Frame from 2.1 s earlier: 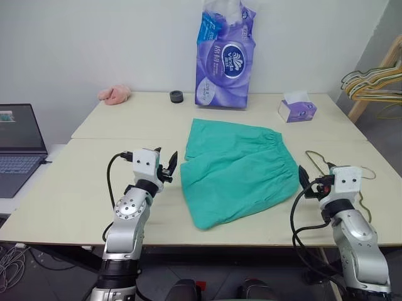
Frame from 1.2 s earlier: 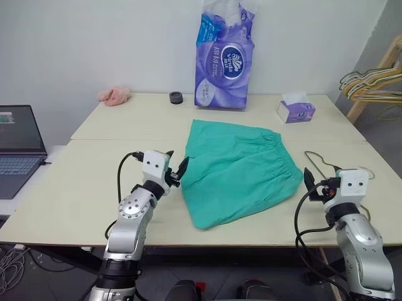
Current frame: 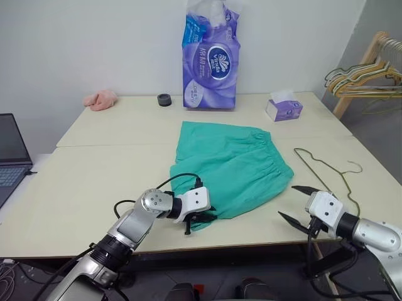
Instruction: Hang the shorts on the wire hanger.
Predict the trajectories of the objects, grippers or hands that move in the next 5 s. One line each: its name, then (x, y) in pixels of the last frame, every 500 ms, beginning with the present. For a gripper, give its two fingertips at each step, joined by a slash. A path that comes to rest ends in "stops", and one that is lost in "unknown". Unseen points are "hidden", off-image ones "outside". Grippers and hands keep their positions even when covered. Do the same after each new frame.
green shorts: (225, 172) (224, 163) (223, 163) (215, 186) (217, 208) (219, 211) (219, 211) (217, 211) stops
olive green wire hanger: (332, 179) (329, 177) (329, 177) (329, 177) (327, 177) (329, 177) (329, 177) (326, 176) (325, 175) (321, 171) (302, 158)
left gripper: (215, 210)/(218, 218) (206, 189)/(211, 194) (199, 191)/(204, 196) (187, 228)/(192, 236) (185, 258)/(189, 270) (197, 258)/(196, 272) (221, 209)/(224, 237) (229, 191)/(233, 218) (232, 191)/(235, 220) (228, 172)/(236, 198) (199, 141)/(213, 160)
right gripper: (291, 187)/(278, 211) (286, 167)/(282, 191) (278, 168)/(280, 173) (270, 186)/(276, 191) (285, 218)/(293, 223) (290, 210)/(296, 225) (325, 159)/(312, 183) (345, 183)/(328, 190) (348, 193)/(339, 197) (349, 194)/(345, 198) (332, 175)/(330, 181)

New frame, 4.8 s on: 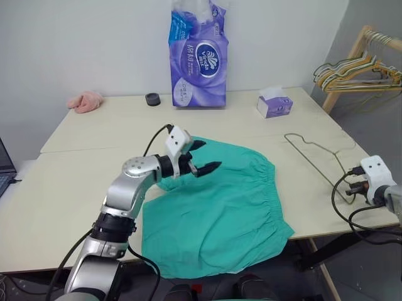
olive green wire hanger: (324, 161) (269, 154) (236, 155) (227, 157) (225, 159) (228, 170) (239, 180) (245, 184) (246, 188) (255, 176) (319, 191)
left gripper: (206, 143)/(222, 162) (188, 138)/(200, 156) (197, 163)/(205, 181) (202, 178)/(206, 189) (203, 185)/(207, 191) (201, 193)/(204, 198) (206, 197)/(208, 203) (210, 198)/(212, 204) (213, 200)/(212, 206) (199, 154)/(205, 171) (203, 173)/(206, 190)
right gripper: (350, 186)/(345, 192) (306, 160)/(307, 165) (279, 148)/(280, 153) (268, 148)/(270, 152) (266, 149)/(267, 155) (276, 149)/(271, 170) (273, 167)/(268, 194) (271, 192)/(270, 206) (275, 205)/(274, 209) (283, 206)/(281, 209) (327, 234)/(323, 238)

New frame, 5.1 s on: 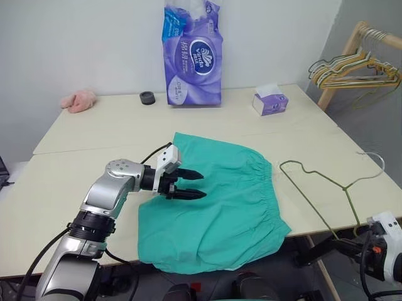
olive green wire hanger: (332, 194) (318, 201) (303, 187) (285, 175) (283, 171) (271, 160) (251, 155) (238, 168) (236, 174) stops
left gripper: (204, 177)/(207, 194) (206, 166)/(210, 185) (198, 154)/(203, 172) (194, 150)/(201, 167) (195, 145)/(202, 163) (195, 134)/(203, 154) (197, 124)/(205, 147) (209, 140)/(211, 166) (211, 159)/(209, 186) (202, 168)/(209, 181) (201, 172)/(208, 182)
right gripper: (335, 240)/(331, 243) (327, 249)/(323, 252) (312, 230)/(309, 233) (294, 216)/(291, 219) (291, 208)/(288, 211) (283, 193)/(280, 196) (271, 182)/(268, 185) (265, 188)/(262, 191) (265, 191)/(263, 195) (264, 189)/(263, 193) (277, 180)/(274, 200)

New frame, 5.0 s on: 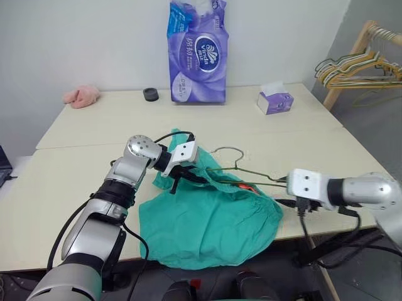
green shorts: (207, 206) (206, 206) (205, 206) (209, 208) (218, 211) (219, 209) (234, 202) (240, 199) stops
olive green wire hanger: (234, 174) (234, 172) (234, 170) (230, 165) (223, 175) (222, 179) (233, 172) (238, 171) (238, 174) stops
left gripper: (201, 172)/(208, 182) (201, 171)/(208, 180) (200, 171)/(207, 179) (197, 168)/(204, 176) (190, 177)/(196, 185) (189, 178)/(195, 186) (198, 173)/(204, 179) (203, 173)/(208, 179) (202, 175)/(207, 181) stops
right gripper: (277, 180)/(274, 200) (276, 198)/(263, 211) (264, 214)/(251, 217) (280, 206)/(276, 208) (290, 193)/(286, 196) (290, 188)/(286, 191) (272, 173)/(271, 184) (272, 168)/(272, 187) (280, 175)/(278, 191) (281, 176)/(280, 192) (274, 178)/(275, 187)

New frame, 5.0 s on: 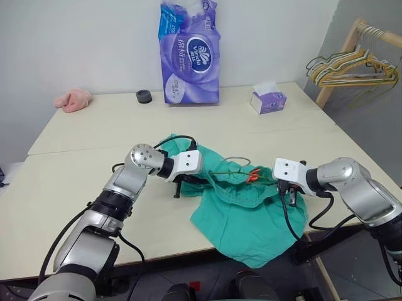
green shorts: (239, 200) (239, 199) (239, 199) (240, 198) (240, 198) (240, 198) (240, 198) (239, 198) (243, 198) (244, 184) (272, 179)
olive green wire hanger: (240, 176) (237, 172) (238, 171) (241, 169) (245, 173) (245, 171) (252, 172) (251, 173) (251, 167) (271, 139) (320, 134)
left gripper: (203, 177)/(209, 182) (208, 161)/(208, 175) (192, 162)/(194, 174) (187, 152)/(190, 159) (183, 150)/(187, 156) (186, 143)/(187, 151) (190, 139)/(189, 147) (192, 147)/(193, 154) (177, 137)/(183, 147) (192, 122)/(198, 132) (247, 131)/(251, 144)
right gripper: (274, 178)/(275, 187) (274, 180)/(276, 185) (276, 179)/(278, 184) (282, 186)/(281, 191) (284, 189)/(282, 193) (281, 186)/(279, 190) (283, 187)/(281, 191) (283, 188)/(282, 193) (285, 191)/(283, 195) (291, 182)/(288, 184) (319, 187)/(315, 190)

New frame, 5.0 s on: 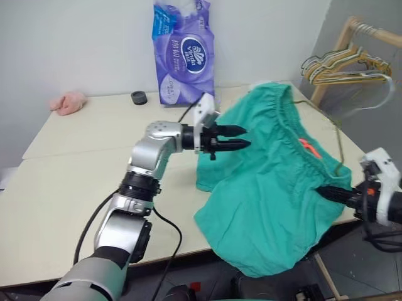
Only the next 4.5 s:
green shorts: (272, 179) (333, 189) (367, 154) (379, 164) (372, 168) (376, 153) (380, 133) (386, 163) (386, 167) (386, 167)
olive green wire hanger: (320, 134) (399, 147) hidden hidden hidden hidden hidden hidden hidden hidden
left gripper: (247, 131)/(251, 144) (312, 132)/(314, 149) (340, 117)/(344, 138) (351, 111)/(356, 132) (379, 106)/(383, 129) (373, 104)/(376, 126) (372, 97)/(376, 119) (379, 80)/(384, 102) (372, 77)/(378, 99) (376, 78)/(381, 98)
right gripper: (319, 187)/(315, 190) (376, 204)/(372, 208) outside outside outside (400, 161)/(397, 164) outside outside outside outside

